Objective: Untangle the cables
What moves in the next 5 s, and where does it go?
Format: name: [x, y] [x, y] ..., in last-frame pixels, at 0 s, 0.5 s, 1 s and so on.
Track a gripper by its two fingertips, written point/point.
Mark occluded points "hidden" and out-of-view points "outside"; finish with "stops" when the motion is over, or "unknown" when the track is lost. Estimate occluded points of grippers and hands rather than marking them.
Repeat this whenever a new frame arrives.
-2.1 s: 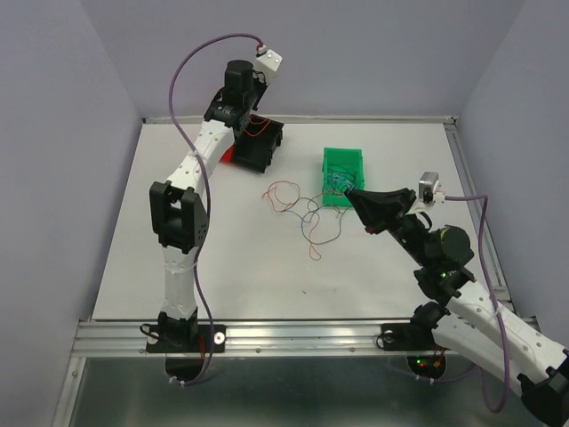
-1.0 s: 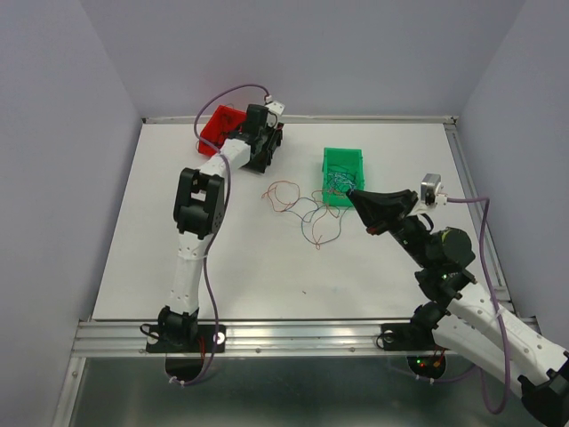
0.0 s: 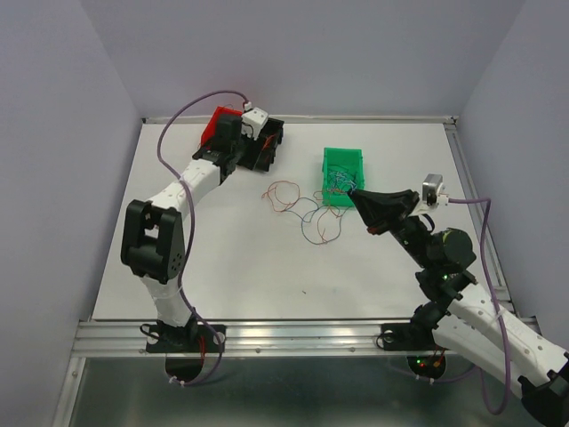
orange cable: [281, 196] [281, 196] [281, 195] [283, 194] [284, 192] [264, 185] [245, 178] [238, 143] [244, 100] [256, 123] [257, 138]
robot's left gripper: [237, 147]/[255, 157] [260, 178]/[278, 196] [267, 185]/[279, 196] [268, 192]/[268, 192] [260, 176]/[278, 192] [274, 185]/[283, 192] [257, 174]/[257, 174] [243, 112]/[243, 112] [237, 67]/[237, 67] [247, 78]/[247, 78] [257, 120]/[257, 120]

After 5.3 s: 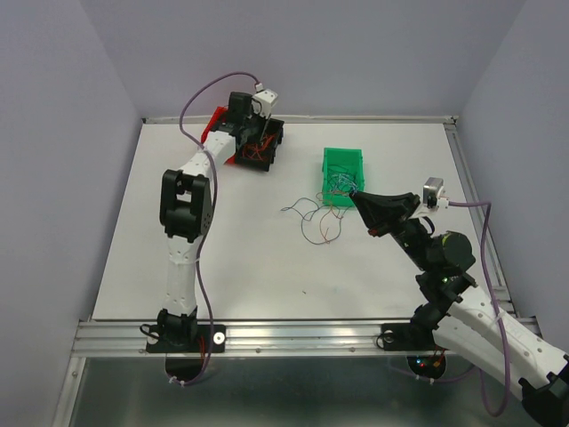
orange cable: [329, 215] [325, 217] [321, 219] [317, 221] [310, 218] [298, 206] [272, 173] [244, 142] [218, 121] [232, 149] [239, 152]
blue and white twisted cable: [344, 183] [339, 185] [333, 187] [328, 189] [322, 190] [319, 189] [329, 179] [345, 170] [365, 168] [368, 161] [360, 167]
long dark cable: [316, 216] [316, 216] [316, 216] [316, 216] [316, 216] [316, 216] [316, 216] [307, 212] [307, 217] [308, 218] [304, 227]
green plastic bin: [343, 177] [343, 177] [343, 177] [343, 177] [343, 177] [343, 177] [343, 177] [343, 177] [343, 177] [343, 177] [346, 198]
robot's left gripper: [263, 135]/[263, 135] [260, 154]/[267, 158] [250, 122]/[273, 137] [276, 192]/[286, 222] [302, 188]/[307, 213] [302, 190]/[302, 190] [247, 156]/[247, 156] [230, 129]/[230, 129] [202, 92]/[202, 92] [222, 121]/[222, 121] [227, 128]/[227, 128]
robot's right gripper: [352, 190]/[352, 190] [350, 190]/[350, 190] [340, 191]/[340, 191] [336, 194]/[336, 194] [330, 198]/[330, 198] [330, 197]/[330, 197] [357, 188]/[357, 188] [351, 182]/[351, 182] [368, 180]/[368, 180] [372, 168]/[372, 168] [375, 180]/[375, 180]

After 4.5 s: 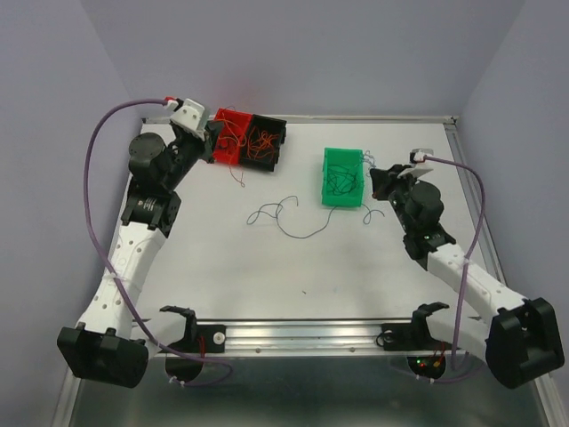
orange cable: [232, 149] [239, 152] [239, 153] [239, 153] [240, 153] [241, 153] [249, 146] [259, 137] [265, 130] [265, 135] [265, 138]
blue and white twisted cable: [368, 161] [360, 167] [374, 164] [373, 174] [364, 185] [353, 191] [347, 189] [344, 190] stops
green plastic bin: [343, 177] [346, 198] [347, 199] [348, 199] [348, 199] [348, 199] [347, 196] [346, 193] stops
robot's left gripper: [222, 121]/[222, 121] [227, 128]/[227, 128] [228, 129]/[228, 129] [229, 129]/[229, 129] [229, 129]/[229, 129] [230, 130]/[230, 130] [231, 130]/[231, 130] [246, 118]/[246, 118] [257, 104]/[257, 104] [252, 113]/[252, 113] [256, 129]/[256, 129]
robot's right gripper: [372, 168]/[372, 168] [375, 180]/[375, 180] [383, 180]/[383, 180] [373, 195]/[373, 195] [374, 206]/[374, 206] [364, 183]/[364, 183] [351, 189]/[351, 189] [349, 187]/[351, 186] [348, 180]/[358, 179] [354, 176]/[364, 175] [355, 176]/[366, 176]

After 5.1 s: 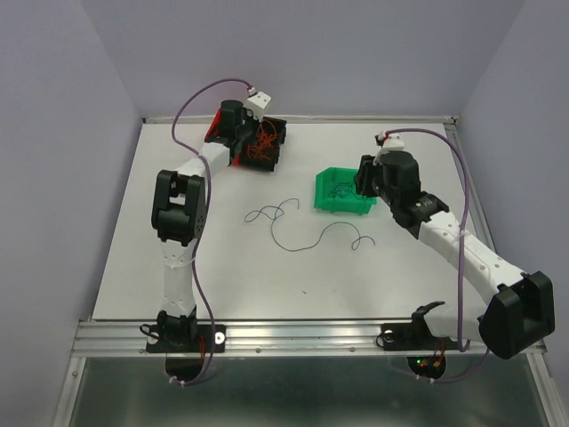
long dark cable: [304, 227] [304, 227] [304, 227] [304, 227] [304, 227] [305, 224] [309, 216] [316, 207] [318, 202] [318, 215] [318, 227]
robot's left gripper: [257, 129]/[258, 129] [253, 133]/[266, 141] [240, 130]/[260, 142] [225, 151]/[252, 167] [217, 149]/[246, 162] [217, 149]/[246, 162] [236, 160]/[259, 180] [249, 173]/[268, 200] [285, 195]/[297, 220] [291, 195]/[291, 195] [289, 203]/[289, 203]
robot's right gripper: [355, 176]/[366, 176] [354, 175]/[365, 174] [328, 190]/[348, 184] [279, 230]/[303, 219] [261, 214]/[287, 206] [279, 211]/[281, 210] [287, 198]/[287, 198] [300, 183]/[300, 183] [300, 169]/[300, 169] [317, 186]/[317, 186] [306, 233]/[323, 226]

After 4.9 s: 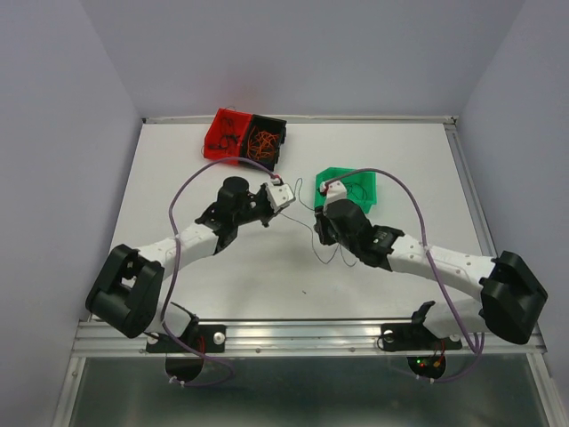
long dark cable: [320, 227] [313, 228] [312, 227] [318, 212] [330, 187] [337, 171] [340, 159] [343, 149] [345, 138] [343, 132] [343, 157]
robot's left gripper: [289, 204]/[289, 204] [289, 205]/[289, 205] [289, 205]/[289, 205] [288, 204]/[288, 204] [302, 156]/[302, 156] [326, 136]/[326, 136] [330, 145]/[330, 145] [330, 132]/[330, 132] [326, 129]/[326, 129] [323, 118]/[323, 118] [326, 135]/[326, 135]
robot's right gripper: [315, 226]/[320, 224] [297, 250]/[320, 237] [300, 236]/[320, 221] [309, 222]/[309, 222] [321, 177]/[321, 177] [333, 155]/[333, 155] [329, 142]/[329, 142] [330, 125]/[330, 125] [339, 119]/[339, 119] [339, 113]/[339, 113] [330, 143]/[330, 143]

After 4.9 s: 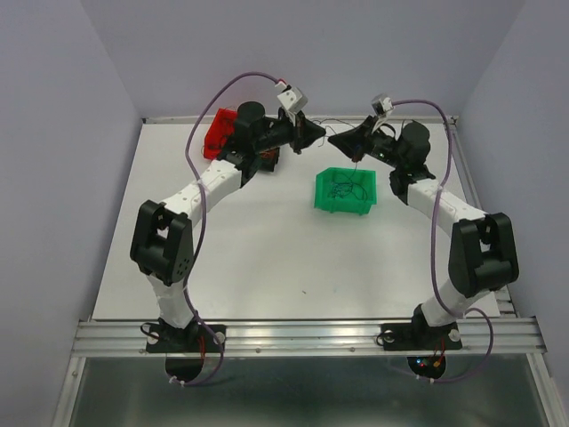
long dark cable: [343, 153] [340, 172] [340, 177] [341, 178] [345, 187] [348, 193] stops
robot's left gripper: [326, 131]/[326, 131] [324, 156]/[324, 156] [320, 168]/[320, 168] [321, 168]/[321, 168] [335, 178]/[335, 178] [334, 173]/[334, 173] [337, 176]/[337, 176] [334, 186]/[340, 194] [329, 176]/[339, 188] [311, 157]/[327, 178] [198, 165]/[231, 175]
robot's right gripper: [330, 137]/[330, 137] [335, 167]/[335, 167] [330, 176]/[341, 165] [331, 175]/[344, 161] [343, 175]/[359, 172] [347, 168]/[365, 167] [353, 165]/[363, 166] [359, 164]/[374, 166] [363, 170]/[380, 174] [367, 176]/[389, 183] [380, 182]/[403, 188]

